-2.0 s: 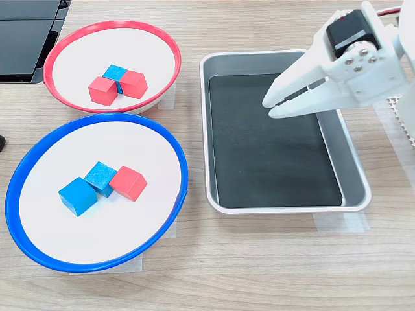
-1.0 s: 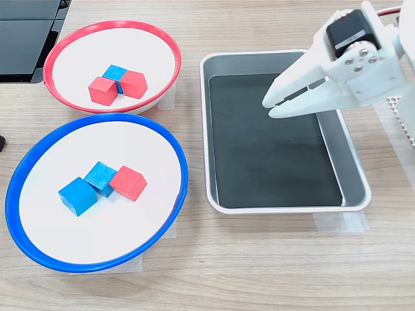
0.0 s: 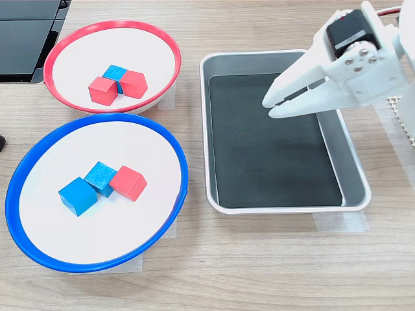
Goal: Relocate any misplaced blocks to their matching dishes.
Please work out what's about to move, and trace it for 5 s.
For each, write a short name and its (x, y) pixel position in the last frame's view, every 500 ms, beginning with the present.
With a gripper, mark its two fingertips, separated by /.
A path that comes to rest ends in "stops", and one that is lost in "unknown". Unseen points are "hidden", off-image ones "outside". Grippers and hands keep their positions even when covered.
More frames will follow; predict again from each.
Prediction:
red cube: (128, 183) (128, 183) (128, 183) (128, 183) (128, 183) (128, 183) (128, 183) (128, 183) (128, 183) (130, 182) (135, 174)
gripper: (280, 88)/(280, 88) (280, 88)/(280, 88) (280, 88)/(280, 88) (281, 65)/(281, 65) (245, 21)/(245, 21) (154, 44)/(150, 46) (128, 100)/(114, 112) (135, 144)/(118, 164) (141, 156)/(126, 177) (144, 161)/(132, 179) (145, 161)/(144, 162)

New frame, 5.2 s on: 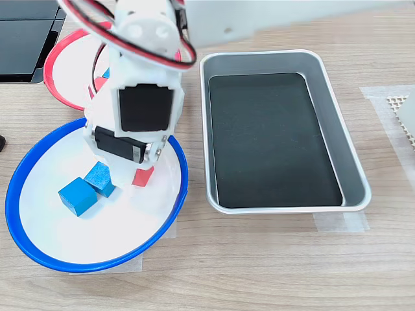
red cube: (137, 170) (123, 78) (129, 67) (118, 84) (122, 91) (124, 93) stops
gripper: (147, 160)/(147, 161) (124, 74)/(123, 75) (133, 56)/(133, 56) (126, 78)/(126, 79) (125, 81)/(120, 87) (117, 69)/(111, 76) (127, 33)/(117, 38) (109, 35)/(95, 40) (99, 34)/(84, 41) (105, 50)/(92, 58) (105, 65)/(92, 74)

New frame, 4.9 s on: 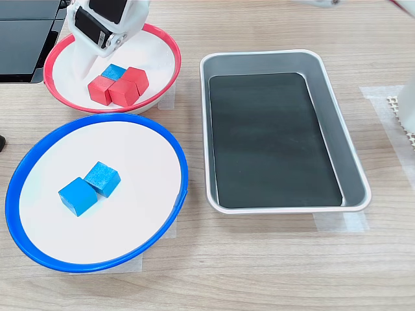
red cube: (124, 93) (132, 92) (139, 91) (143, 91) (144, 90) (144, 90) (145, 89) (145, 89) hidden hidden hidden
blue cube: (114, 77) (117, 76) (119, 76) (118, 75) (117, 75) (118, 75) (118, 71) (79, 40) (113, 164) (126, 191) (115, 200)
red cube: (102, 91) (111, 92) (119, 93) (123, 93) (124, 93) (125, 93) (124, 93) (124, 93) hidden hidden hidden
gripper: (107, 61)/(94, 70) (118, 75)/(107, 84) (127, 73)/(116, 83) (131, 74)/(121, 83) (126, 74)/(119, 81) (128, 74)/(121, 81) (128, 73)/(126, 74) (90, 41)/(89, 41) (122, 151)/(121, 151) (144, 181)/(143, 181) (130, 185)/(127, 187)

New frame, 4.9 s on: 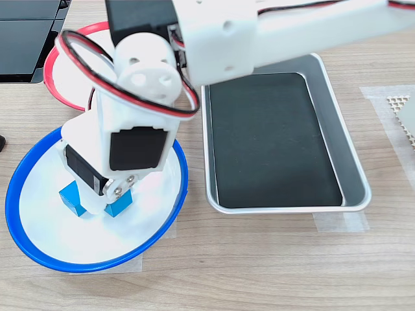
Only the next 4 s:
gripper: (130, 185)/(129, 185) (126, 176)/(104, 191) (126, 104)/(116, 109) (192, 48)/(192, 48) (255, 40)/(255, 40) (275, 70)/(275, 70) (276, 79)/(276, 79) stops

